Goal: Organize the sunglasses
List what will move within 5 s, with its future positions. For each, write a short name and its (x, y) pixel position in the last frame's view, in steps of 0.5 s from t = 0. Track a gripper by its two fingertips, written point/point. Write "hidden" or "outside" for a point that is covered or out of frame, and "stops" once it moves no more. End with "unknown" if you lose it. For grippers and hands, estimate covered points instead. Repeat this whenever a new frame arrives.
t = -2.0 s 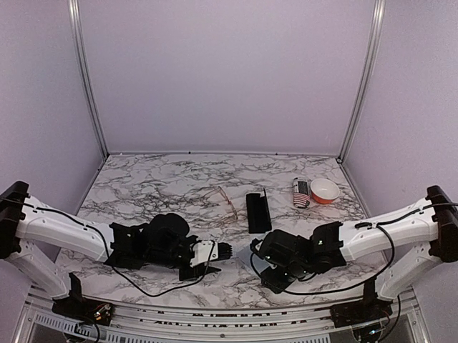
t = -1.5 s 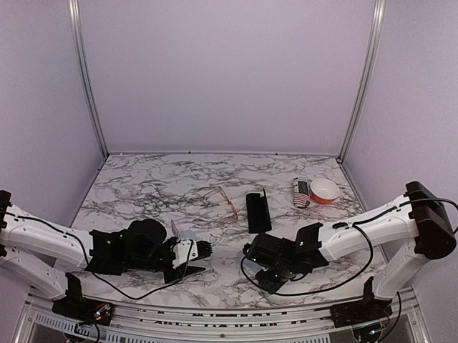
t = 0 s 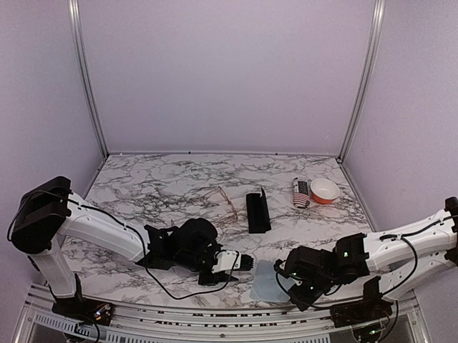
light blue cleaning cloth: (273, 282) (273, 282) (273, 282) (273, 282) (273, 282) (275, 279) (276, 277) (277, 275) stops
robot's left gripper: (238, 269)/(237, 280) (248, 294)/(244, 304) (253, 296)/(250, 304) (259, 294)/(256, 300) (258, 295)/(258, 295) (256, 286)/(256, 286) (259, 283)/(259, 283) (259, 271)/(259, 271) (261, 265)/(261, 265) (262, 260)/(262, 260) (260, 260)/(260, 260)
robot's right gripper: (292, 301)/(292, 301) (293, 302)/(293, 302) (293, 302)/(293, 302) (293, 301)/(293, 301) (293, 301)/(293, 301) (293, 297)/(293, 297) (296, 292)/(296, 292) (297, 283)/(297, 283) (298, 278)/(298, 278) (300, 274)/(300, 274) (299, 274)/(299, 274)

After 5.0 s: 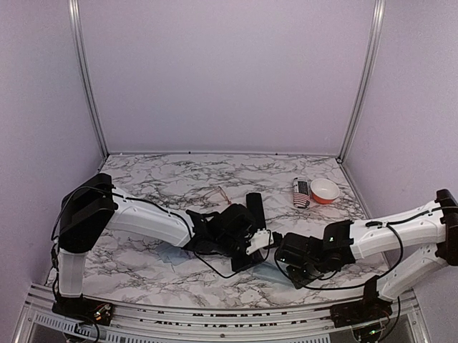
robot's right gripper: (299, 274)/(299, 274) (298, 273)/(298, 273) (298, 273)/(298, 273) (298, 274)/(300, 273) (300, 272)/(304, 270) (303, 266)/(306, 265) (296, 269)/(300, 268) stops

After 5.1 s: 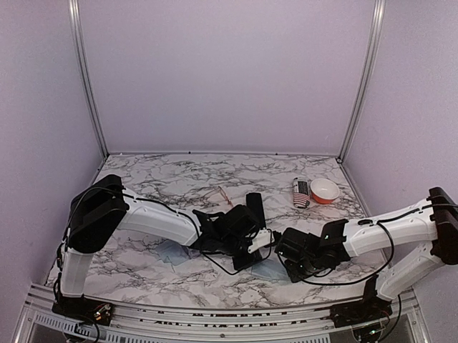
robot's left gripper: (260, 260)/(260, 261) (258, 258)/(260, 263) (260, 254)/(263, 261) (259, 257)/(261, 264) (257, 264)/(258, 270) (260, 274)/(259, 280) (260, 276)/(259, 280) (259, 279)/(259, 279) (256, 281)/(256, 283) (265, 261)/(265, 266) (267, 260)/(267, 263)
robot's right gripper: (295, 270)/(298, 269) (296, 269)/(296, 269) (297, 268)/(297, 268) (298, 269)/(300, 269) (293, 264)/(298, 262) (293, 267)/(297, 267) (287, 273)/(288, 273) (295, 278)/(295, 278) (297, 278)/(298, 278) (285, 266)/(285, 266) (292, 280)/(292, 280)

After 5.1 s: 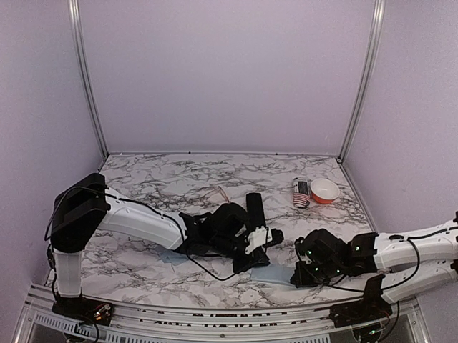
black folding glasses case: (255, 213) (255, 213) (255, 213) (255, 213) (255, 213) (255, 213) (255, 213) (255, 213) (254, 215) (255, 221) (257, 228)
robot's left gripper: (267, 261)/(268, 264) (266, 266)/(266, 268) (262, 262)/(262, 263) (255, 256)/(256, 257) (245, 218)/(247, 221) (225, 216)/(231, 223) (220, 220)/(225, 226) (221, 220)/(226, 226) (221, 220)/(226, 226) (224, 218)/(229, 223) (234, 209)/(239, 214)
robot's right gripper: (292, 280)/(292, 280) (293, 281)/(293, 281) (293, 281)/(293, 281) (294, 281)/(294, 281) (272, 237)/(284, 237) (253, 204)/(273, 205) (248, 209)/(263, 208) (246, 210)/(262, 209) (247, 212)/(260, 211) (248, 214)/(262, 212) (246, 225)/(257, 223)

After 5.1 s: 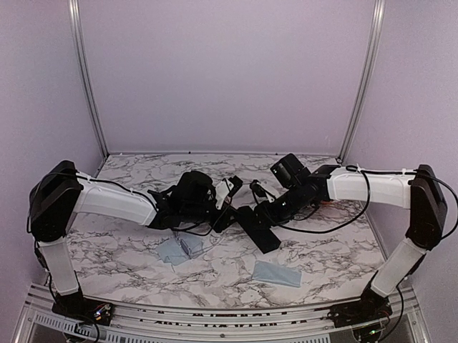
black folding glasses case: (257, 229) (255, 229) (253, 229) (248, 229) (244, 228) (242, 228) (241, 228) (242, 228) (244, 229) (249, 233) (250, 235)
robot's left gripper: (236, 212)/(240, 216) (235, 214)/(240, 218) (224, 213)/(230, 221) (218, 196)/(224, 206) (227, 201)/(229, 209) (227, 210)/(228, 214) (224, 215)/(226, 218) (228, 213)/(231, 215) (227, 218)/(229, 219) (230, 226)/(232, 227) (234, 225)/(236, 226)
robot's right gripper: (249, 227)/(260, 225) (246, 219)/(256, 217) (247, 223)/(254, 222) (245, 222)/(250, 220) (245, 220)/(246, 218) (245, 222)/(246, 221) (256, 203)/(265, 203) (240, 228)/(245, 224) (247, 222)/(255, 220) (248, 234)/(256, 232) (251, 235)/(259, 233)

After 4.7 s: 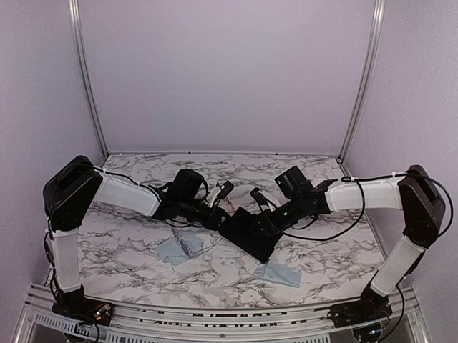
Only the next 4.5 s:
light blue cleaning cloth: (278, 274) (278, 273) (278, 273) (278, 273) (278, 273) (278, 273) (277, 273) (265, 264) stops
robot's left gripper: (233, 224)/(235, 225) (231, 226)/(234, 227) (226, 222)/(234, 226) (222, 210)/(233, 215) (220, 226)/(226, 231) (230, 238)/(234, 242) (231, 215)/(236, 218) (231, 196)/(237, 199) (230, 190)/(236, 192) (230, 207)/(236, 213)
robot's right gripper: (250, 233)/(258, 231) (249, 235)/(257, 233) (248, 238)/(256, 237) (244, 239)/(253, 237) (250, 236)/(258, 234) (256, 247)/(264, 245) (244, 246)/(252, 245) (229, 232)/(237, 232) (228, 225)/(239, 225) (269, 218)/(280, 218)

